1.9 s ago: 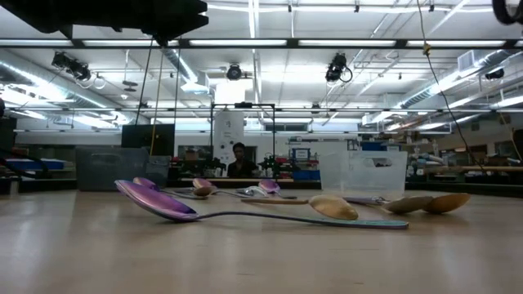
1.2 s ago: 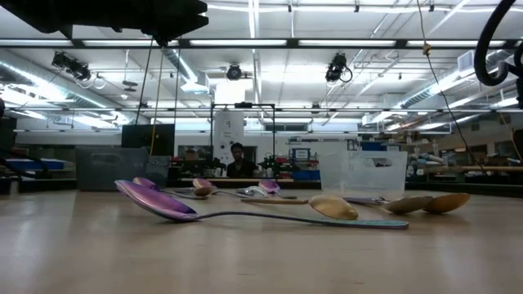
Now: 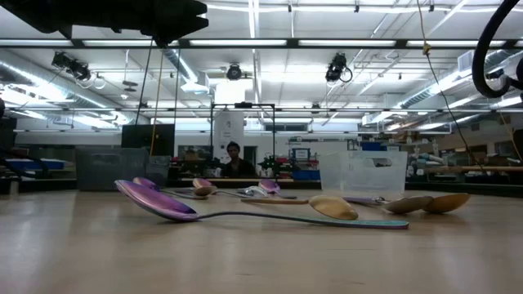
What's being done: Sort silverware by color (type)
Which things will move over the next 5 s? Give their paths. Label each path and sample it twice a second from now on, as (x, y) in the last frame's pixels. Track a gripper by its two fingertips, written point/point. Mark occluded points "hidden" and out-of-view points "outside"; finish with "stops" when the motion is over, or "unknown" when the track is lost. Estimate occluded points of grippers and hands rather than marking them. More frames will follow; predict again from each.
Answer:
robot's left gripper: (208, 22)/(207, 9) (208, 25)/(207, 12) (207, 38)/(205, 25) (201, 51)/(196, 36) (194, 56)/(188, 37) (192, 61)/(187, 40) (184, 66)/(177, 42) (159, 115)/(152, 101) (176, 145)/(171, 149) (200, 157)/(196, 168) (211, 173)/(206, 187)
robot's right gripper: outside outside outside outside (452, 121)/(455, 129) (372, 109)/(372, 118) (334, 118)/(332, 124) (294, 107)/(296, 112) (295, 98)/(299, 102) (295, 90)/(301, 93) (295, 89)/(301, 92)

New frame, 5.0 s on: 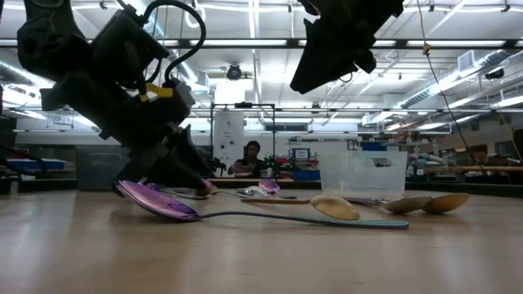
silver spoon: (195, 191) (194, 183) (193, 174) (192, 166) (195, 111) (200, 69) (208, 47) (216, 25) (221, 11) (221, 11) (223, 20)
robot's left gripper: (211, 173)/(206, 187) (212, 187)/(209, 195) (207, 191)/(207, 192) (214, 141)/(214, 141) (213, 66)/(213, 66) (201, 10)/(201, 10) outside outside outside outside outside
robot's right gripper: (295, 89)/(301, 92) (292, 86)/(299, 90) (291, 85)/(298, 89) (291, 83)/(298, 85) (280, 70)/(286, 72) (263, 60)/(269, 63) (242, 40)/(248, 44) (224, 9)/(231, 12) (215, 5)/(219, 10) (214, 4)/(214, 6) (215, 11)/(216, 13)

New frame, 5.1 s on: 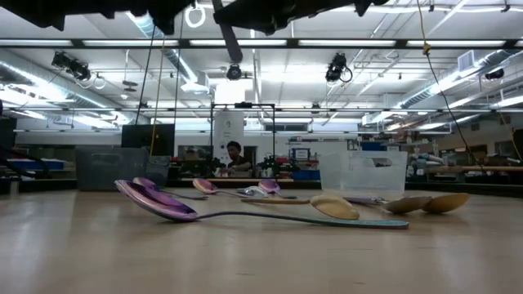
silver spoon: (224, 22) (228, 34) (231, 47) (256, 75) (286, 97) (314, 119) (337, 138) (356, 157) (368, 167) hidden hidden
robot's left gripper: outside (199, 64)/(198, 55) (198, 69)/(197, 59) (199, 71)/(198, 62) (197, 74)/(197, 65) (193, 77)/(192, 67) (189, 85)/(188, 75) (188, 85)/(186, 75) (188, 85)/(186, 75) (187, 87)/(185, 77) (165, 118)/(161, 114)
robot's right gripper: (217, 17)/(217, 19) (223, 36)/(224, 38) (233, 58)/(235, 60) (258, 83)/(261, 84) (287, 104)/(289, 104) (314, 124)/(317, 124) (339, 139)/(341, 139) (360, 162)/(362, 162) (368, 177)/(371, 177) (364, 178)/(371, 178) (351, 165)/(358, 166)

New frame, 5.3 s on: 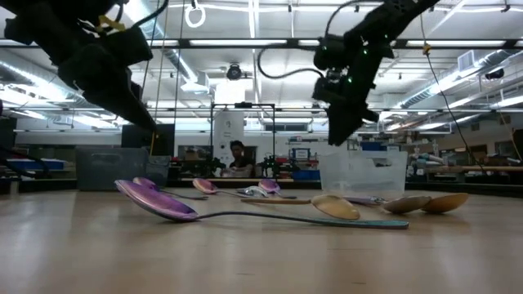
iridescent purple spoon: (167, 190) (167, 190) (167, 190) (166, 190) (165, 186) (170, 158) (174, 131) (178, 92) (187, 58) (190, 38) (186, 46)
robot's left gripper: (157, 131)/(153, 129) (150, 171)/(142, 174) (166, 186)/(158, 191) (161, 196)/(154, 198) (154, 197)/(153, 197) (165, 167)/(164, 167) (173, 135)/(172, 135) (184, 92)/(183, 92) (191, 55)/(191, 54) (199, 35)/(199, 34) (192, 47)/(192, 47)
robot's right gripper: (329, 143)/(336, 145) (308, 122)/(314, 124) (301, 107)/(306, 110) (300, 96)/(305, 100) (297, 91)/(303, 95) (297, 91)/(303, 95) (293, 89)/(298, 93) (271, 60)/(276, 66) (254, 2)/(259, 8) (264, 9)/(271, 12) (266, 13)/(273, 16)

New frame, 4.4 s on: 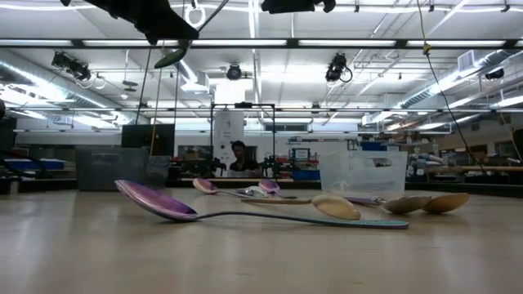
iridescent purple spoon: (191, 37) (187, 45) (183, 52) (175, 67) (163, 96) (150, 124) (136, 143) (127, 151) (125, 152) (126, 155) (126, 163)
robot's left gripper: (198, 36)/(198, 35) (194, 44)/(194, 44) (187, 51)/(187, 51) (181, 64)/(182, 63) (165, 97)/(165, 97) (152, 132)/(153, 132) (135, 146)/(136, 146) (128, 150)/(129, 150) (126, 152)/(127, 152) (126, 153)/(127, 153) (128, 168)/(128, 168)
robot's right gripper: (264, 9)/(270, 12) (266, 13)/(272, 16) (269, 19)/(275, 21) (304, 3)/(309, 7) (297, 6)/(303, 10) (292, 7)/(298, 12) (278, 21)/(284, 25) (285, 31)/(289, 36) (290, 35)/(294, 40) stops

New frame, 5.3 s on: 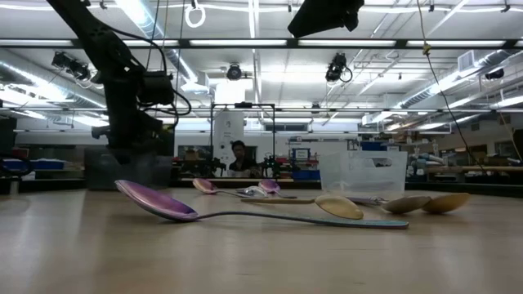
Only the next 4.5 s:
iridescent purple spoon: (128, 167) (123, 179) hidden hidden hidden hidden hidden hidden hidden hidden
robot's left gripper: (130, 173)/(131, 174) (127, 173)/(134, 175) (140, 160)/(148, 162) (161, 134)/(169, 135) (184, 126)/(190, 126) (209, 114)/(210, 114) (225, 132)/(223, 133) (222, 164)/(216, 166) (221, 182)/(215, 184) (229, 178)/(222, 181)
robot's right gripper: (291, 31)/(295, 37) (290, 31)/(294, 36) (290, 31)/(294, 36) (301, 44)/(304, 48) (307, 51)/(310, 54) (306, 47)/(310, 51) (308, 39)/(311, 45) (301, 44)/(305, 50) (294, 49)/(299, 54) (292, 49)/(297, 54)

